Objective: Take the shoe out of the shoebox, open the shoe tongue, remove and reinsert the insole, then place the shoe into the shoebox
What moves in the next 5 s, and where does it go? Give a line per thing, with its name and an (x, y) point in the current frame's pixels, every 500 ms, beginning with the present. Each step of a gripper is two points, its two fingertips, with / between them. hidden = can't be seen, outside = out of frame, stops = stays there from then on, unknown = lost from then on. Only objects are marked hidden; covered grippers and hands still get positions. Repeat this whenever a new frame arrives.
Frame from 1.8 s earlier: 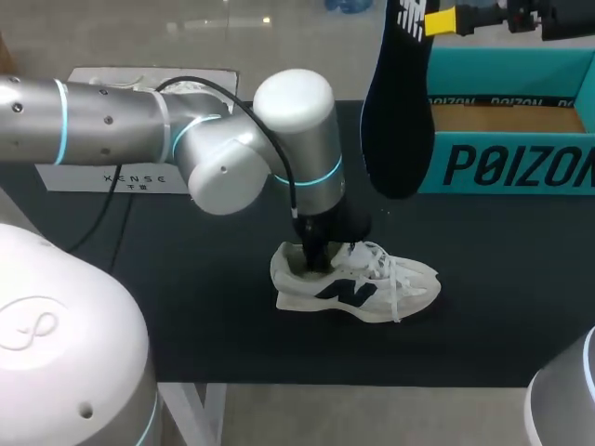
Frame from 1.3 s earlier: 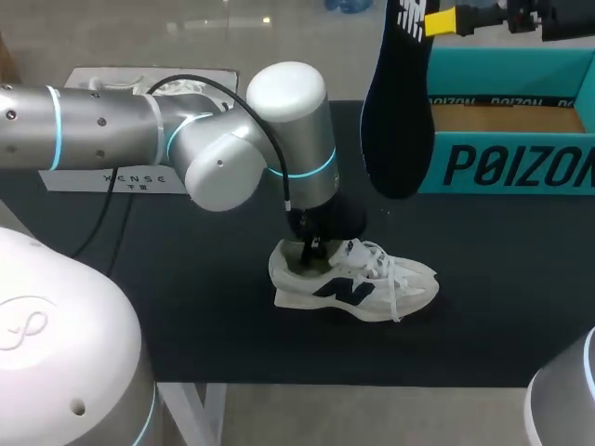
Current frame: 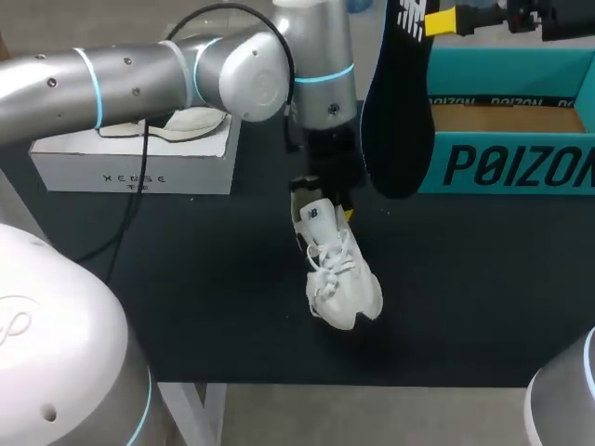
white sneaker: (337, 260) (332, 276) (332, 293) (337, 302) (341, 299) stops
left gripper: (343, 223)/(349, 221) (348, 244)/(353, 243) (351, 263)/(357, 263) (355, 272)/(360, 272) (351, 264)/(374, 259) (333, 247)/(379, 226) (322, 235)/(361, 198) (323, 235)/(354, 191) (324, 227)/(348, 181) (326, 219)/(342, 171) (350, 213)/(362, 163)

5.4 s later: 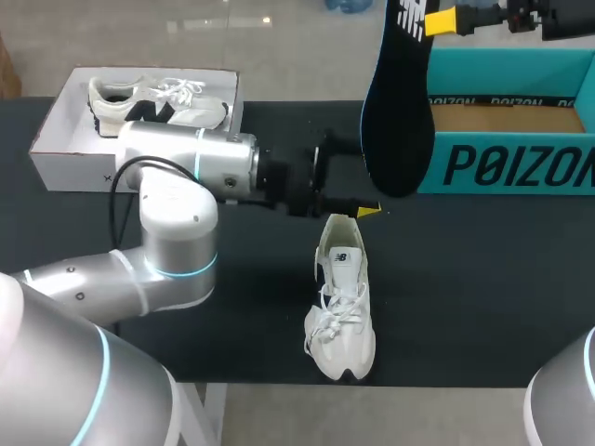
black and blue insole: (401, 95) (403, 96) (447, 130) (457, 183) (439, 194) (415, 185) (397, 180) (393, 178) (390, 181) (382, 190) (379, 194)
left gripper: (381, 210)/(391, 157) (383, 210)/(395, 158) (383, 210)/(396, 158) (383, 208)/(396, 157) (381, 207)/(393, 157) (377, 206)/(388, 158) (378, 205)/(387, 161) (382, 198)/(390, 169) (383, 187)/(385, 180) (377, 188)/(380, 182) (375, 190)/(378, 184)
right gripper: (425, 24)/(426, 31) (427, 25)/(428, 32) (476, 65)/(476, 73) (483, 124)/(484, 132) (458, 137)/(460, 145) (427, 129)/(429, 136) (402, 123)/(405, 130) (395, 123)/(398, 129) (395, 127)/(398, 137) (415, 122)/(420, 147) (459, 103)/(470, 132)

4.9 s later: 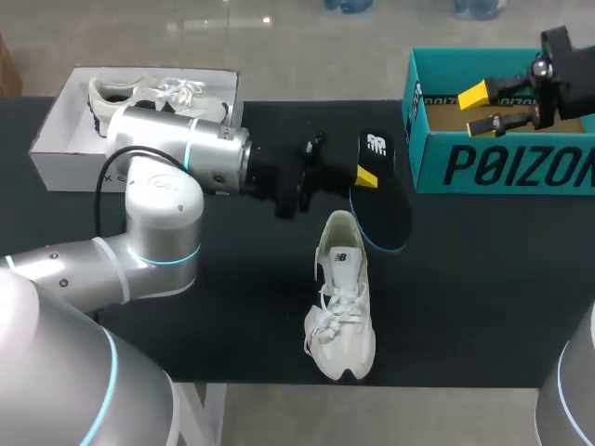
black and blue insole: (379, 193) (380, 196) (381, 200) (382, 203) (384, 205) (382, 198) (375, 180) (371, 174) (371, 173) (368, 156) (366, 149)
left gripper: (375, 190)/(377, 183) (375, 192)/(378, 186) (376, 195)/(379, 189) (378, 198)/(380, 192) (379, 199)/(382, 194) (376, 194)/(377, 186) (367, 181)/(365, 168) (366, 179)/(366, 170) (366, 177)/(366, 171) (361, 163)/(361, 162) (360, 155)/(360, 158)
right gripper: (459, 102)/(469, 134) (458, 105)/(476, 122) (456, 107)/(484, 111) (455, 105)/(491, 100) (455, 100)/(494, 94) stops

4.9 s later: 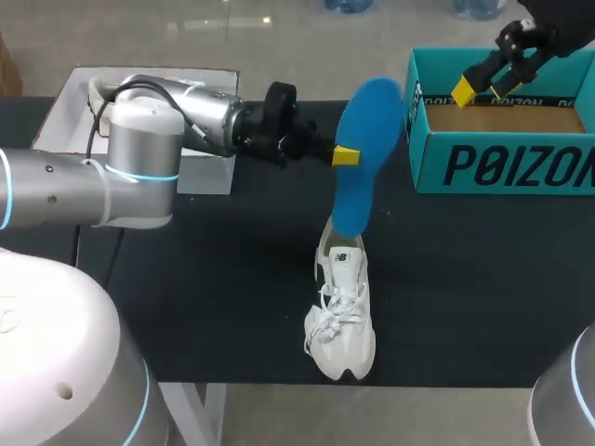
black and blue insole: (365, 151) (369, 142) (370, 134) (370, 131) (370, 130) (369, 129) (369, 127) (369, 125) (370, 124) (367, 123) (363, 121)
left gripper: (359, 158)/(359, 161) (363, 141)/(363, 146) (366, 129)/(365, 135) (365, 127)/(364, 132) (364, 126)/(363, 132) (365, 124)/(364, 129) (365, 121)/(364, 126) (366, 119)/(365, 123) (367, 118)/(366, 123) (363, 123)/(362, 125) (357, 130)/(357, 129)
right gripper: (456, 100)/(494, 95) (456, 100)/(494, 95) (456, 100)/(494, 95) (455, 100)/(495, 94) (437, 116)/(488, 105) (434, 121)/(488, 109) stops

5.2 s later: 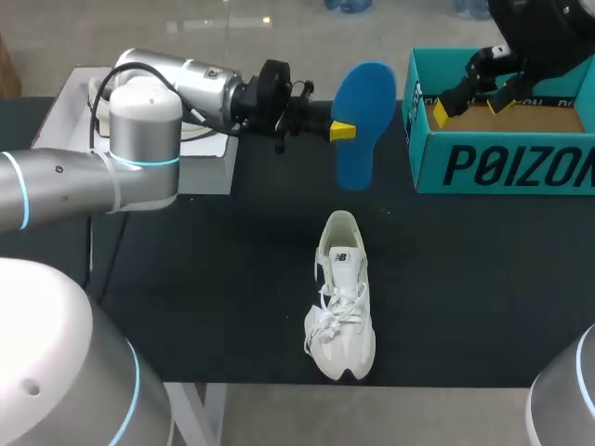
black and blue insole: (362, 121) (361, 120) (361, 119) (359, 116) (344, 126) (338, 133) (338, 139) (335, 145) (326, 157) (332, 153) (340, 143)
left gripper: (355, 133)/(355, 130) (355, 131)/(355, 129) (354, 130)/(354, 127) (354, 126)/(353, 120) (342, 135)/(340, 125) (336, 139)/(334, 127) (334, 144)/(333, 132) (331, 147)/(334, 138) (324, 152)/(325, 145) (328, 150)/(330, 144) (337, 140)/(339, 134)

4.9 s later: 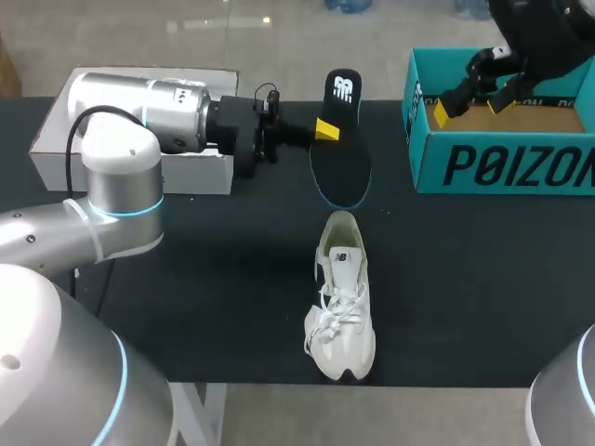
right gripper: (437, 123)/(491, 111) (437, 123)/(491, 111) (436, 120)/(491, 109) (442, 129)/(466, 128) (441, 127)/(446, 137) (430, 111)/(432, 128) (410, 107)/(412, 129) (384, 113)/(387, 137) (358, 119)/(361, 145) (347, 124)/(349, 145) (345, 128)/(347, 141)

